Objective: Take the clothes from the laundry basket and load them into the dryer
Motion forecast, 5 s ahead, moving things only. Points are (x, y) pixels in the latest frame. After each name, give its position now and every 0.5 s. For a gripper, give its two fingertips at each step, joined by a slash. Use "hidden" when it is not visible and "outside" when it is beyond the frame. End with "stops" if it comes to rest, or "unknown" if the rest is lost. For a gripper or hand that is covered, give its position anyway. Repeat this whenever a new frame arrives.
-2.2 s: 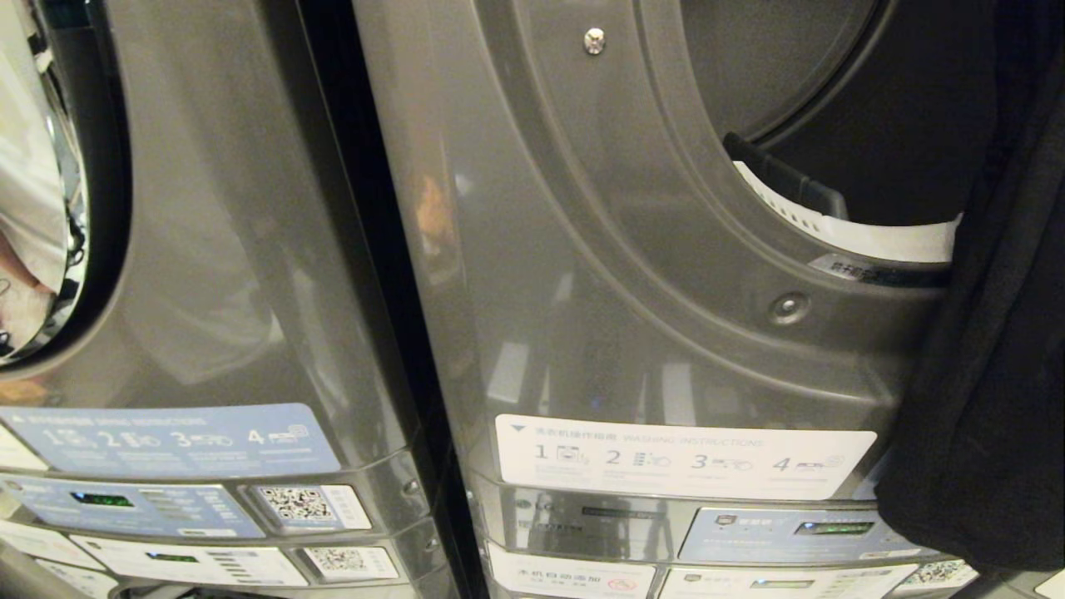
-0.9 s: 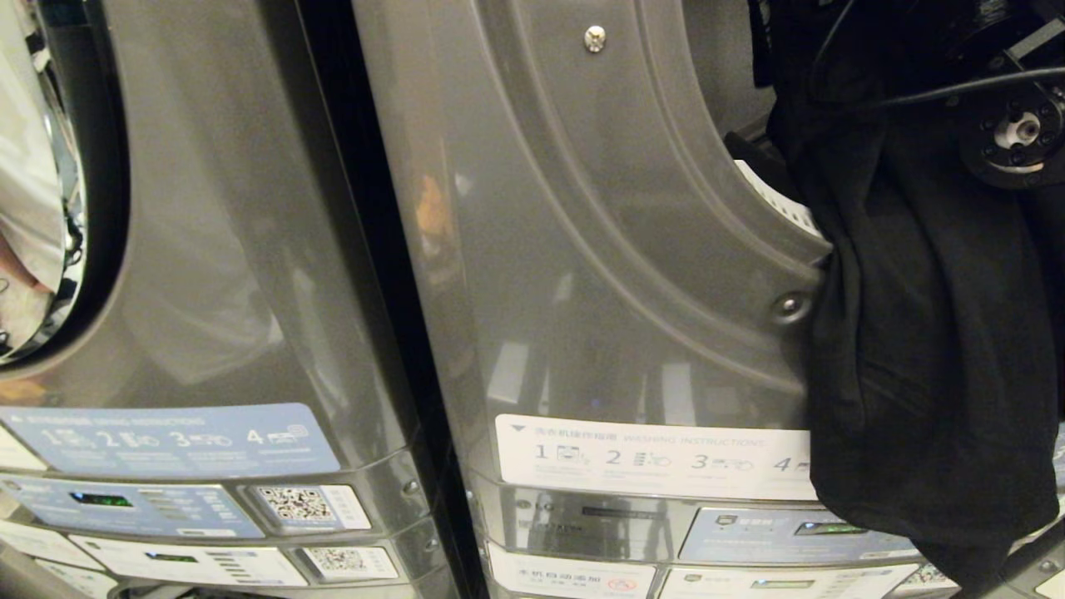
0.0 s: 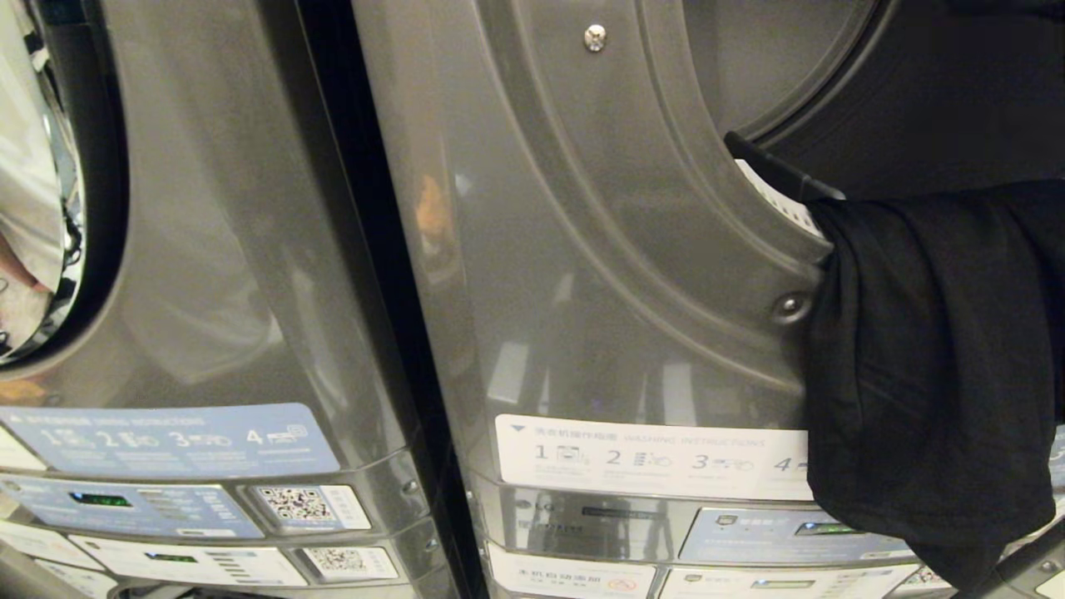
black garment: (934, 356) (934, 356) (934, 356) (934, 356) (934, 356) (934, 356) (934, 356) (934, 356) (935, 355) (942, 335) (948, 277)
gripper with white-taped fingers: outside outside outside outside outside outside (965, 359)/(1028, 319) (976, 356)/(1022, 326) (995, 351)/(1011, 338) (1015, 348)/(1020, 341) outside

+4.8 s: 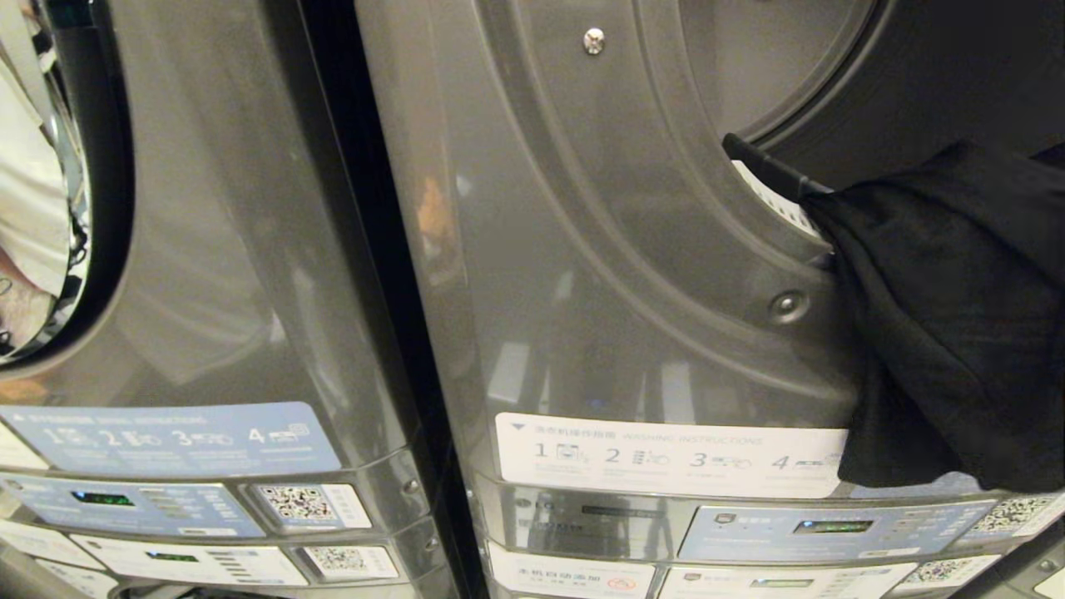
black garment: (948, 303) (948, 237) (911, 210) (905, 308) stops
gripper with white-taped fingers: outside outside (882, 8)/(892, 15) outside outside outside outside outside (1016, 429)/(1058, 376) (925, 383)/(1006, 338) (879, 365)/(957, 332)

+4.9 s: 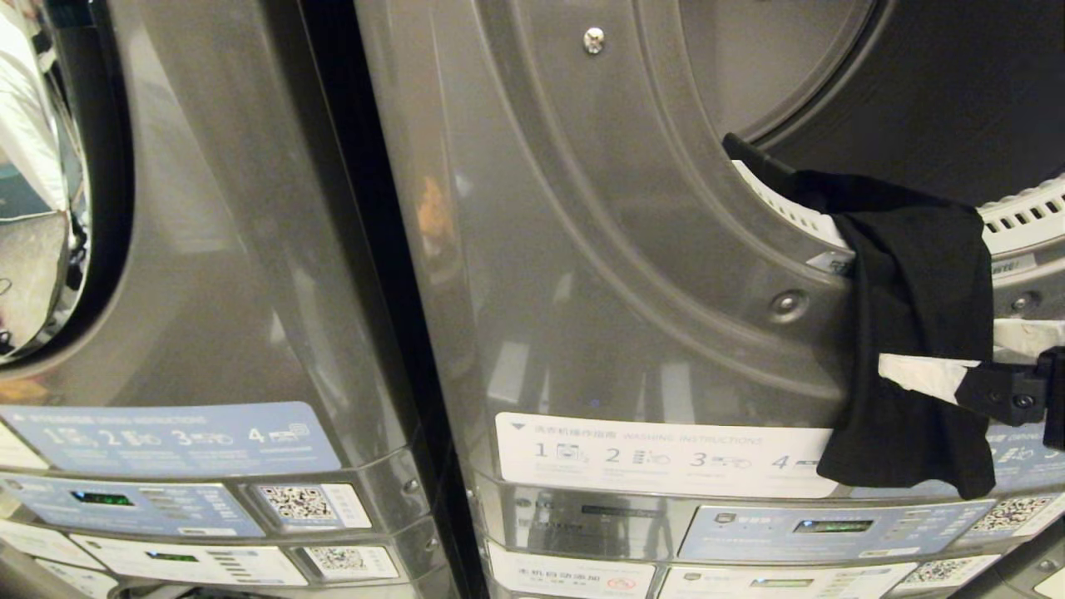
black garment: (905, 308) (906, 310) (909, 302) (928, 237) (946, 172) (892, 127) (845, 161) (832, 185) stops
gripper with white-taped fingers: (879, 364)/(962, 329) (879, 371)/(924, 352) (888, 359)/(901, 354) (960, 235)/(969, 229) (1032, 111)/(1038, 103) (915, 11)/(923, 8) (808, 80)/(815, 85) (784, 83)/(828, 111) (852, 63)/(916, 91) outside outside

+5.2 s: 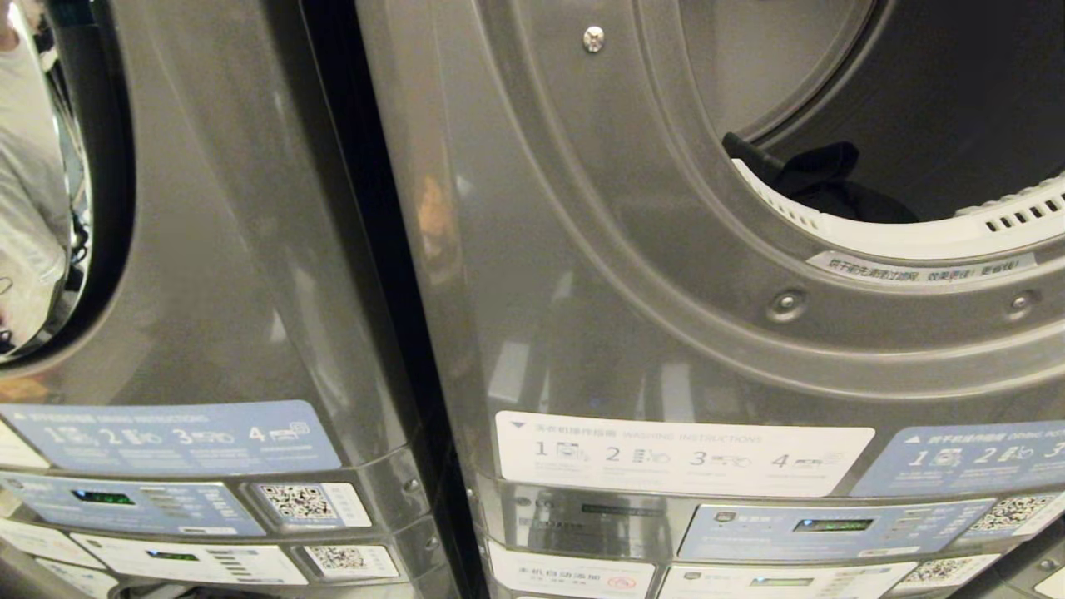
black garment: (835, 190) (835, 190) (835, 190) (835, 190) (835, 190) (819, 179) (776, 152) (755, 136) (742, 126) (742, 126) (689, 127)
round glass dryer door: hidden hidden hidden hidden hidden hidden hidden hidden (1059, 100) (1060, 100) (1031, 116)

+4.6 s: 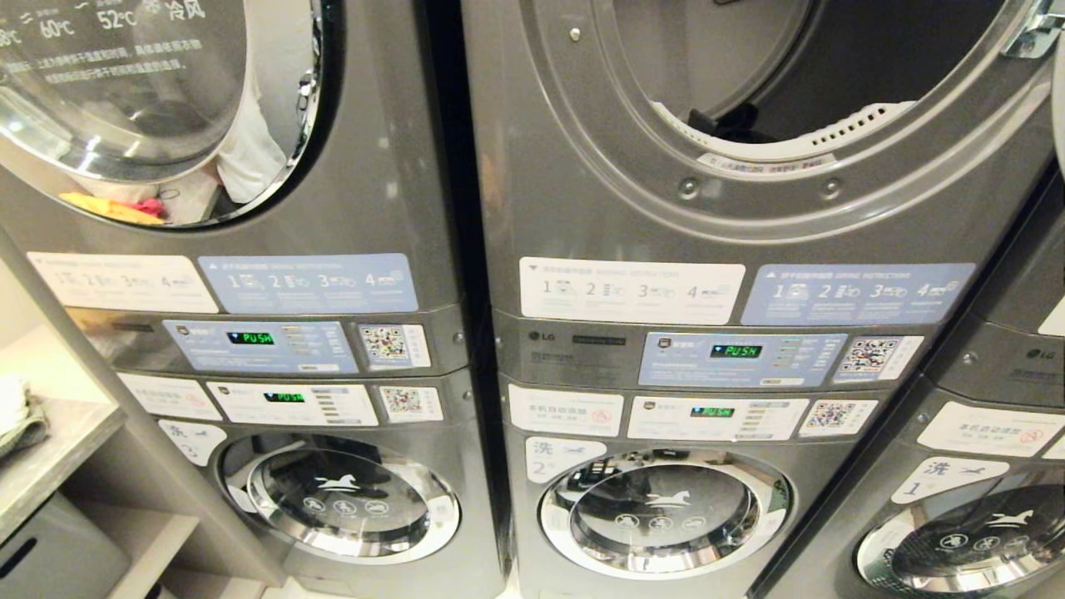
black garment: (742, 126) (676, 128) (610, 129) (546, 129) (492, 127) (468, 129) (473, 142) (476, 166) (480, 189) (483, 201) (483, 201)
round glass dryer door: (1060, 100) (1023, 120) (986, 140) (945, 158) (900, 171) (877, 178) (873, 178) (867, 175) (862, 172) (858, 173) (856, 181)

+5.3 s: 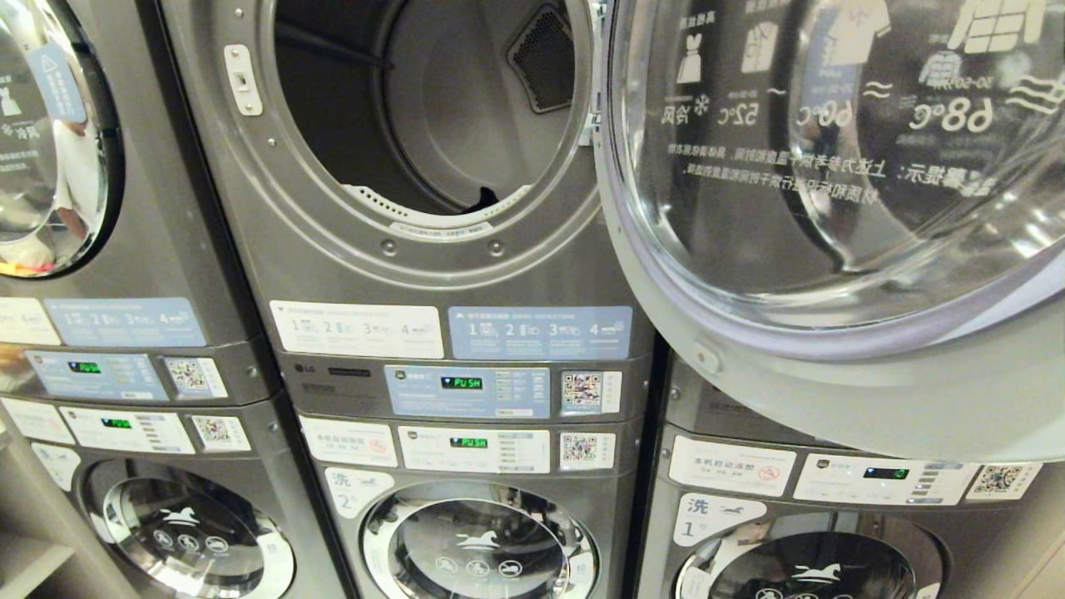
round glass dryer door: (855, 186) (844, 197) (832, 208) (691, 189) (316, 158) (309, 135) (336, 116) (357, 108) stops
gripper with white-taped fingers: outside outside outside (773, 313)/(786, 297) (326, 223)/(335, 203) (307, 190)/(319, 179) (353, 95)/(365, 86) (602, 181)/(611, 169) (815, 354)/(825, 341) (1004, 521)/(1016, 510) outside

